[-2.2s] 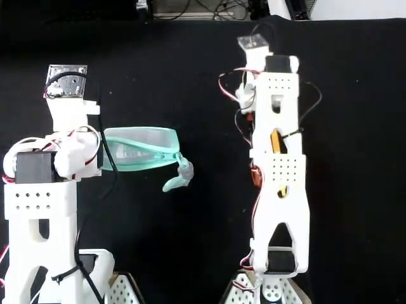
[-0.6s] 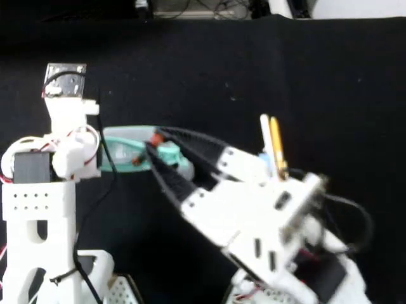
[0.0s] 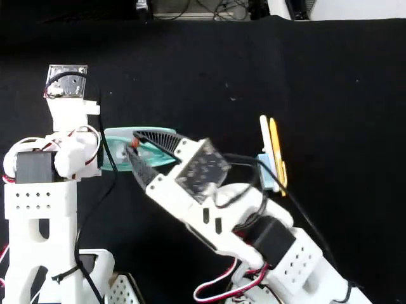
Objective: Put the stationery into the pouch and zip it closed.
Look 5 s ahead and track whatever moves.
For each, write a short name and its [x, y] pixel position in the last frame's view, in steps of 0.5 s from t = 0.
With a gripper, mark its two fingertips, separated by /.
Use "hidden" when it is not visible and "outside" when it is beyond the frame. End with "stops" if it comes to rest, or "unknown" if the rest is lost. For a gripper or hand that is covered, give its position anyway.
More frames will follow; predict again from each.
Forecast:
red pen: [132, 145] [122, 148] [122, 148] [122, 148] [122, 148] [122, 148] [122, 148] [122, 148] [122, 148] [122, 148] hidden
blue and white eraser: [266, 172] hidden hidden hidden [261, 176] [258, 179] [260, 179] [236, 161] [198, 149] [144, 155] [125, 148]
right gripper: [126, 145]/[133, 132] [160, 140]/[178, 112] [196, 150]/[216, 129] [233, 160]/[254, 147] [250, 170]/[272, 161] [246, 172]/[262, 164] [250, 168]/[265, 162] [225, 156]/[240, 148] [184, 152]/[199, 138] [129, 160]/[141, 141] [117, 149]/[132, 129]

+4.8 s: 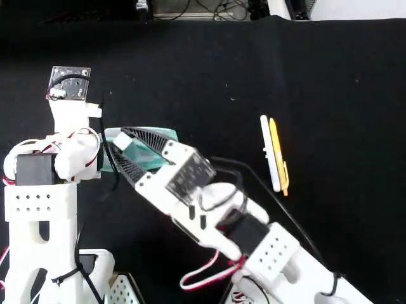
blue and white eraser: [126, 144] [124, 154] stops
white pen: [270, 153] [270, 153] hidden hidden hidden hidden [261, 147] [236, 153] [211, 158] [163, 162] [131, 160]
right gripper: [110, 144]/[122, 129] [128, 156]/[148, 129] [225, 121]/[259, 111] [258, 126]/[287, 119] [257, 125]/[277, 120] [256, 122]/[269, 118] [249, 121]/[259, 117] [221, 133]/[232, 125] [193, 145]/[205, 133] [154, 159]/[164, 146] [134, 175]/[150, 151]

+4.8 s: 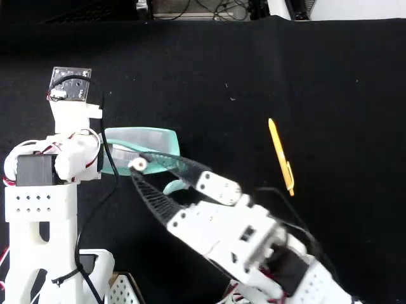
white pen: [134, 164] [126, 154] stops
yellow pen: [282, 157] [282, 157] [282, 157] [282, 157] [281, 157] [281, 157] [283, 158] [274, 148] [230, 136] [171, 152] [138, 164]
right gripper: [131, 168]/[140, 154] [139, 186]/[166, 146] [269, 117]/[292, 111] [270, 143]/[295, 137] [268, 139]/[287, 133] [266, 134]/[278, 130] [266, 131]/[275, 127] [257, 125]/[267, 119] [217, 128]/[230, 118] [160, 152]/[171, 139] [129, 168]/[138, 155]

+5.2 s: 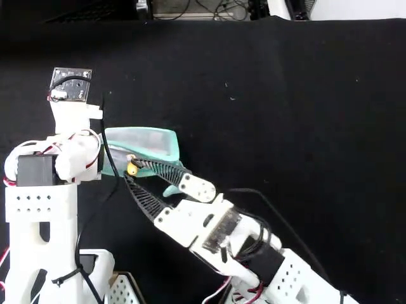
teal mesh zipper pouch: [139, 151] [139, 152] [139, 153] [138, 154] [138, 155] [138, 156] [137, 155] [137, 153] [138, 149] [138, 146] [129, 137]
white pen: [122, 154] hidden hidden hidden hidden hidden hidden hidden hidden hidden [127, 137]
yellow pen: [131, 167] [124, 155] [124, 155] [124, 156] [124, 157] [123, 158] [123, 158] [124, 155] [125, 152] [127, 148] [128, 143]
left gripper: [100, 146]/[105, 149] [100, 146]/[105, 149] [100, 148]/[105, 150] [100, 149]/[105, 151] [99, 149]/[105, 152] [99, 149]/[105, 152] [98, 150]/[104, 153] [98, 147]/[104, 150] [98, 144]/[104, 147] [98, 141]/[104, 143] [89, 126]/[97, 128]
right gripper: [124, 173]/[132, 160] [162, 177]/[180, 149] [175, 182]/[197, 156] [188, 187]/[214, 162] [177, 187]/[197, 164] [167, 187]/[180, 166] [167, 184]/[175, 175] [170, 178]/[176, 171] [172, 171]/[178, 163] [175, 164]/[179, 155] [172, 148]/[176, 138]

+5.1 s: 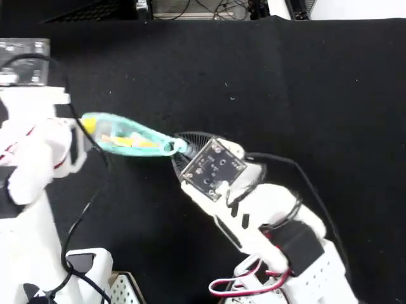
teal mesh zipper pouch: [127, 135] [150, 138] [145, 150] [146, 149] [147, 146] [145, 147] [147, 148] [147, 147] [144, 146] [146, 144] [142, 145]
yellow pen: [129, 142] [150, 152] hidden hidden hidden hidden hidden hidden hidden hidden hidden
left gripper: [86, 123]/[96, 125] [69, 147]/[97, 154] [93, 134]/[125, 139] [101, 148]/[141, 161] [117, 169]/[162, 188] [121, 154]/[164, 172] [108, 154]/[155, 170] [116, 154]/[160, 171] [122, 141]/[161, 161] [121, 139]/[155, 153] [119, 141]/[146, 151]
right gripper: [171, 144]/[176, 134] [156, 129]/[162, 119] [144, 150]/[150, 142] [147, 148]/[153, 139] [150, 144]/[157, 136] [150, 144]/[157, 136] [150, 144]/[157, 136] [150, 145]/[157, 136] [150, 145]/[157, 136] [150, 145]/[157, 137] [151, 140]/[158, 131]

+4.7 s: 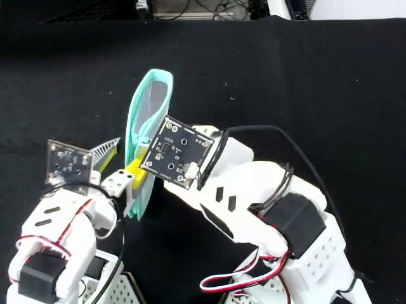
teal mesh zipper pouch: [147, 143] [139, 146] [132, 148] [125, 151] [124, 151] [124, 151] [123, 151] [122, 151] [122, 151] [121, 151] [118, 151]
left gripper: [121, 138]/[152, 149] [119, 143]/[142, 153] [117, 149]/[132, 156] [115, 154]/[122, 159] [114, 155]/[122, 159] [113, 155]/[120, 159] [112, 156]/[120, 160] [112, 156]/[119, 160] [112, 156]/[119, 160] [110, 156]/[117, 159] [106, 155]/[114, 157]
right gripper: [150, 146]/[157, 137] [152, 136]/[158, 127] [154, 126]/[160, 117] [155, 116]/[161, 106] [176, 111]/[183, 102] [196, 108]/[204, 100] [207, 108]/[220, 98] [206, 127]/[227, 112] [160, 145]/[185, 117] [134, 151]/[154, 123] [123, 147]/[134, 131]

